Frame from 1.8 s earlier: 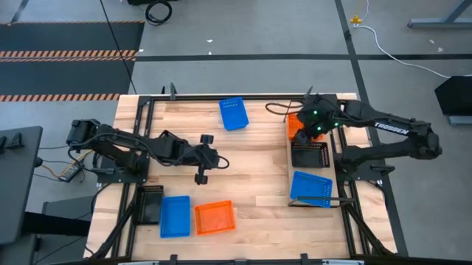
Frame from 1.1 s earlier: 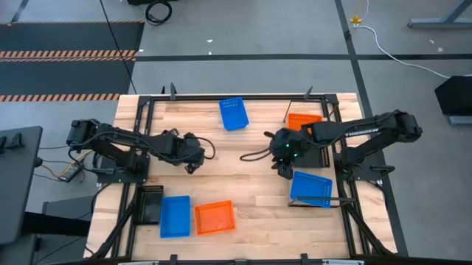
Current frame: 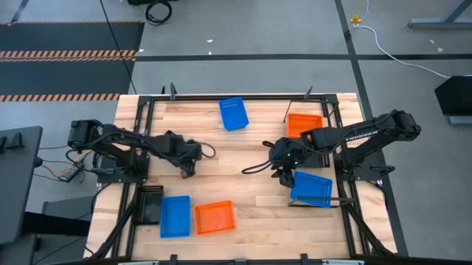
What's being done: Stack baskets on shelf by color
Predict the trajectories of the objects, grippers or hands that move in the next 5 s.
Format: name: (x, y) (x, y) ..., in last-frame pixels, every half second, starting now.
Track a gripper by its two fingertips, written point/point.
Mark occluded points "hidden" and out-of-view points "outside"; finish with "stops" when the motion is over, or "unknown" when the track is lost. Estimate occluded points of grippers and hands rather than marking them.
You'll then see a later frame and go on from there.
black basket: (174, 147) (204, 158) (221, 171) (228, 183) (229, 191) (233, 192) (243, 173) (259, 157) (277, 148) (290, 143) (295, 144)
robot's left gripper: (188, 156)/(190, 162) (201, 174)/(200, 176) (215, 184)/(215, 184) (213, 197)/(213, 197) (211, 200)/(211, 200) (216, 196)/(215, 196) (225, 178)/(224, 180) (228, 145)/(227, 150) (227, 139)/(228, 144) stops
robot's right gripper: (272, 177)/(272, 170) (272, 177)/(272, 170) (260, 172)/(259, 164) (254, 176)/(250, 168) (248, 195)/(243, 188) (248, 196)/(247, 195) (259, 173)/(259, 172) (281, 160)/(281, 160) (280, 159)/(280, 159) (311, 158)/(310, 157) (306, 158)/(305, 157)

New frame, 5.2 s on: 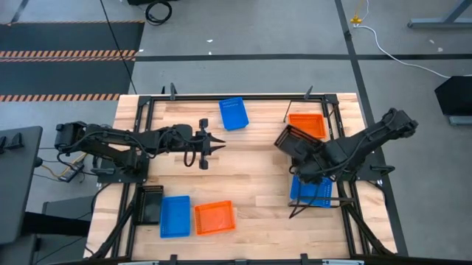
black basket: (297, 144) (301, 146) (304, 148) (307, 149) (310, 151) stops
robot's left gripper: (225, 142)/(225, 145) (225, 141)/(225, 144) (225, 137)/(225, 139) (227, 133)/(228, 136) (228, 139)/(229, 142) (227, 144)/(228, 146) (227, 145)/(228, 148) (227, 145)/(227, 147) (225, 142)/(226, 144) (224, 145)/(225, 147) (223, 148)/(224, 150)
robot's right gripper: (311, 160)/(310, 159) (314, 162)/(314, 161) (322, 161)/(321, 160) (324, 158)/(323, 158) (330, 161)/(329, 161) (330, 159)/(329, 159) (331, 160)/(329, 159) (331, 158)/(326, 157) (318, 157)/(315, 155) (280, 141)/(278, 136) (251, 136)/(250, 131)

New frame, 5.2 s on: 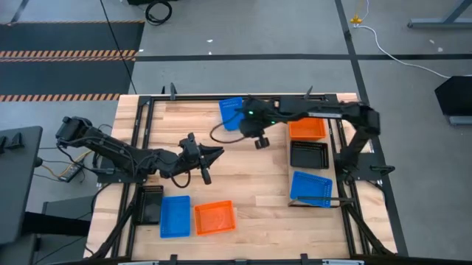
blue basket: (234, 113) (234, 113) (234, 114) (235, 116) (238, 121) (241, 126) (254, 137) (273, 153) (293, 169) (306, 177) (311, 183)
robot's right gripper: (245, 133)/(244, 128) (239, 125)/(238, 120) (237, 127)/(237, 123) (236, 129)/(235, 121) (237, 134)/(237, 126) (246, 137)/(246, 137) (267, 150)/(266, 149) (293, 163)/(293, 162) (316, 178)/(315, 178) (333, 184)/(332, 184) (337, 188)/(335, 188)

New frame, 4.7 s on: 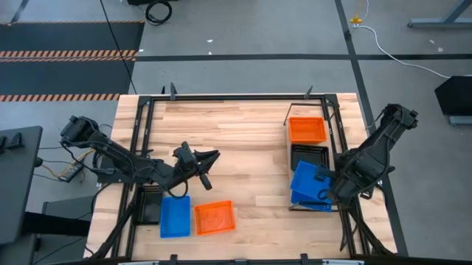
blue basket: (311, 180) (311, 185) (311, 191) (312, 191) (313, 193) (311, 201) stops
robot's right gripper: (336, 187)/(335, 187) (337, 188)/(334, 187) (334, 185)/(331, 184) (324, 173)/(322, 171) (321, 167)/(320, 164) (320, 172)/(318, 169) (321, 174)/(320, 172) (332, 203)/(330, 201) (339, 216)/(338, 214) (317, 187)/(317, 186) (313, 186)/(313, 185)

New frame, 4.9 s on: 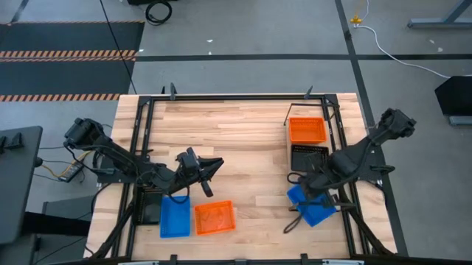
blue basket: (311, 202) (312, 199) (312, 197) (313, 195) (313, 195) (313, 195) (316, 194) (321, 195) (325, 197) stops
blue basket: (311, 202) (312, 200) (312, 198) (313, 196) (313, 196) (313, 196) (316, 195) (321, 196) (325, 197) stops
robot's right gripper: (313, 186)/(312, 184) (313, 178)/(312, 176) (304, 182)/(303, 181) (302, 185)/(301, 183) (313, 178)/(309, 170) (317, 177)/(317, 169) (322, 179)/(324, 172) (323, 181)/(324, 174) (323, 179)/(323, 178) (318, 184)/(318, 182) (310, 184)/(310, 181)

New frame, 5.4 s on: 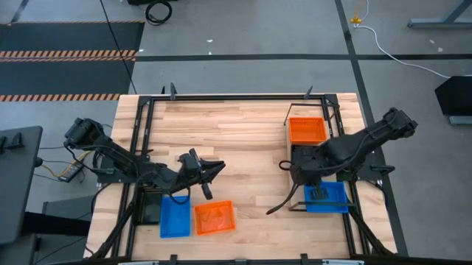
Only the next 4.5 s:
blue basket: (176, 216) (176, 216) (176, 216) (176, 216) (176, 216) (176, 216) (176, 216) (178, 213) (184, 206) (191, 198)
orange basket: (215, 217) (215, 217) (215, 217) (215, 217) (215, 217) (215, 217) (215, 217) (217, 218) (224, 221) (230, 223)
robot's left gripper: (224, 162)/(225, 164) (226, 163)/(227, 165) (226, 159)/(227, 161) (236, 154)/(237, 156) (245, 156)/(246, 158) (215, 172)/(216, 173) (189, 196)/(193, 200) (181, 215)/(189, 221) (182, 215)/(189, 221) (195, 211)/(195, 211)
robot's right gripper: (303, 181)/(302, 178) (264, 191)/(262, 188) (256, 184)/(255, 181) (251, 177)/(251, 174) (250, 167)/(249, 164) (250, 158)/(249, 155) (253, 146)/(254, 142) (253, 143)/(253, 139) (253, 145)/(253, 142) (255, 162)/(256, 159)

